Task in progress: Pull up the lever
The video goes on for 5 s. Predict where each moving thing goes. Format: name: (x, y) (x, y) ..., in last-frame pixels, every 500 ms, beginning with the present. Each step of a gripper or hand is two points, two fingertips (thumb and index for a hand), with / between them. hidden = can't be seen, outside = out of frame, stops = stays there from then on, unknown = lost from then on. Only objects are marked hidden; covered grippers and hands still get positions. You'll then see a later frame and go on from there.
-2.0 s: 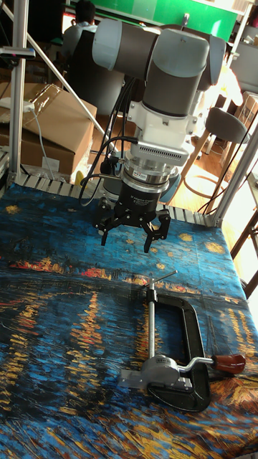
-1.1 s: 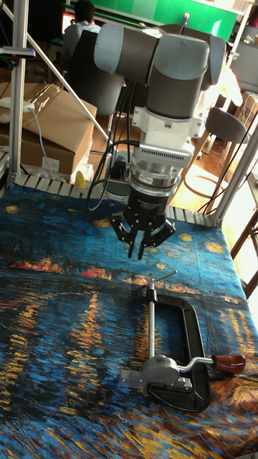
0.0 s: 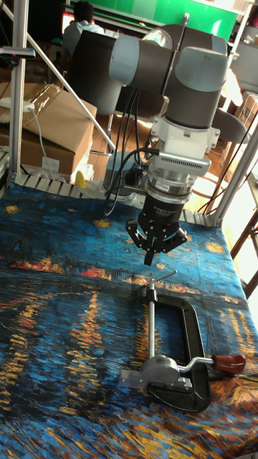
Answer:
black two-finger gripper: (146, 265)/(150, 265) (148, 262)/(151, 263) (149, 261)/(153, 261) (151, 260)/(154, 260) (169, 288)/(173, 288) (180, 304)/(183, 303) (186, 312)/(189, 311) (197, 330)/(199, 328) (204, 348)/(206, 346) (204, 356)/(206, 354) (204, 358)/(205, 356)

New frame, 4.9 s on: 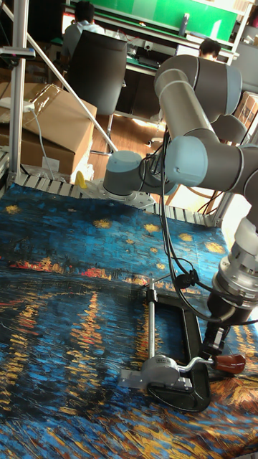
black two-finger gripper: (204, 359)/(205, 357) (203, 358)/(204, 356) (203, 356)/(204, 354) (206, 356)/(206, 354) (208, 357)/(208, 355) (209, 360)/(210, 358) (208, 362)/(208, 359) (211, 365)/(211, 362) (212, 366)/(212, 363) (210, 366)/(210, 363) (208, 365)/(208, 362)
human hand: outside outside outside outside outside outside (196, 458)/(181, 441) (196, 416)/(185, 402) (196, 408)/(186, 395) (199, 406)/(185, 396) (200, 399)/(186, 397)

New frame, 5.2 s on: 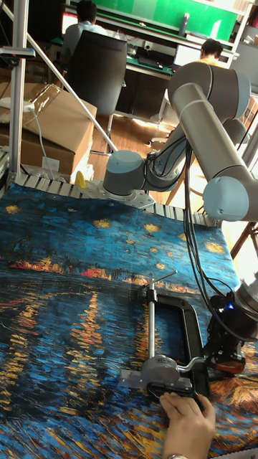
black two-finger gripper: (207, 365)/(207, 362) (206, 364)/(206, 361) (207, 365)/(207, 362) (207, 365)/(207, 362) (207, 365)/(207, 361) (207, 365)/(206, 360) (209, 367)/(204, 355) (211, 370)/(203, 354) (212, 374)/(203, 352) (212, 370)/(205, 353) (212, 366)/(207, 354)
human hand: (200, 396)/(186, 398) (200, 408)/(185, 395) (200, 408)/(185, 395) (199, 408)/(186, 395) (197, 408)/(186, 393) (196, 408)/(186, 393) (196, 408)/(186, 393) (196, 409)/(186, 393) (196, 409)/(186, 394) (195, 408)/(185, 392) (195, 407)/(184, 391)

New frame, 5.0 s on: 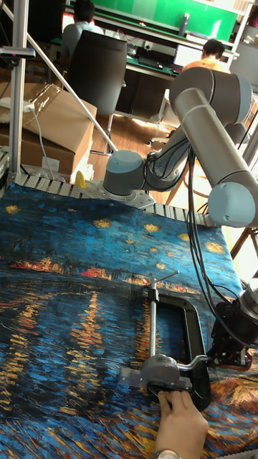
metal lever with red-brown handle: (220, 361) (219, 359) (219, 357) stops
black two-finger gripper: (212, 366)/(207, 354) (211, 360)/(206, 347) (211, 354)/(206, 339) (211, 352)/(205, 336) (212, 357)/(206, 339) (213, 362)/(206, 343) (219, 363)/(211, 342) (226, 364)/(217, 340) (233, 364)/(225, 338) (244, 360)/(240, 335) (256, 356)/(254, 331)

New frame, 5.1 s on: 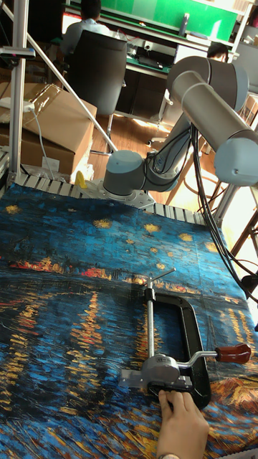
metal lever with red-brown handle: (219, 355) (219, 355) (219, 355) (219, 355) (219, 355) (219, 355) (219, 355) (219, 355) (219, 354) (220, 352) (220, 350)
black two-finger gripper: (257, 355)/(257, 331) (257, 359)/(257, 337) (257, 364)/(257, 343) (257, 361)/(255, 346) (256, 357)/(252, 350) (256, 360)/(254, 356) (255, 362)/(253, 358) (253, 363)/(251, 359) (253, 361)/(252, 357) (255, 357)/(254, 354) (257, 354)/(256, 350)

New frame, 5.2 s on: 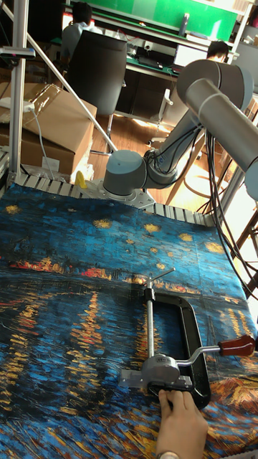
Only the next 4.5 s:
metal lever with red-brown handle: (221, 349) (221, 349) (221, 349) (221, 349) (221, 349) (219, 346) (216, 342) (214, 339) (213, 337) (212, 334)
black C-clamp: (177, 345) (177, 345) (177, 345) (177, 345) (177, 345) (175, 345) (172, 344) (169, 344) stops
black two-finger gripper: (257, 352)/(257, 348) (257, 343)/(255, 339) (256, 343)/(254, 340) (254, 351)/(252, 347) (253, 359)/(251, 355) (251, 357)/(249, 353) (250, 352)/(248, 349) (248, 347)/(246, 344) (248, 339)/(246, 336) (248, 331)/(246, 328)

